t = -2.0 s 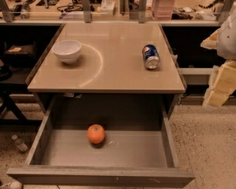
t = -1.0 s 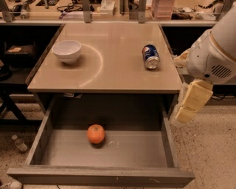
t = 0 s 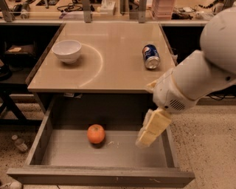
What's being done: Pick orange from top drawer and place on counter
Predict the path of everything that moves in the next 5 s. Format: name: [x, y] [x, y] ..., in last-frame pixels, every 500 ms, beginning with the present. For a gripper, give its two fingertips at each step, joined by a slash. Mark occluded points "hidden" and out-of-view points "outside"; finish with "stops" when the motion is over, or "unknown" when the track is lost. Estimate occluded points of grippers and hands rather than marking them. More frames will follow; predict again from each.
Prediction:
robot gripper: [140, 146]/[146, 88] [131, 152]/[137, 96] [122, 158]/[130, 103] [112, 157]/[123, 107] [106, 155]/[118, 109] [101, 153]/[115, 110] [94, 152]/[110, 110] [89, 152]/[105, 110] [87, 152]/[103, 111] [87, 153]/[102, 113] [88, 153]/[104, 114]

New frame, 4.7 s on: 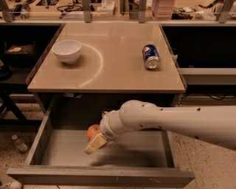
orange: [96, 134] [96, 134] [96, 134] [96, 134] [96, 133] [95, 122] [94, 104] [94, 86] [95, 68] [96, 66] [97, 64]
robot gripper: [87, 153]/[103, 113] [89, 152]/[103, 115] [89, 148]/[102, 117] [91, 142]/[97, 124] [91, 142]/[97, 124] [89, 132]/[95, 113] [88, 115]/[94, 94] [88, 95]/[95, 76] [89, 77]/[96, 58] [90, 74]/[96, 57] [91, 72]/[97, 56]

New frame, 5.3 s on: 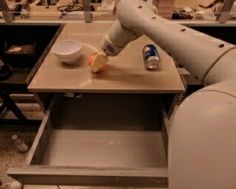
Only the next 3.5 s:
robot gripper: [92, 70]/[97, 55] [92, 70]/[98, 55] [92, 70]/[98, 55] [92, 71]/[99, 53] [92, 74]/[101, 47] [92, 73]/[103, 40] [100, 54]/[110, 21] [107, 36]/[117, 4]

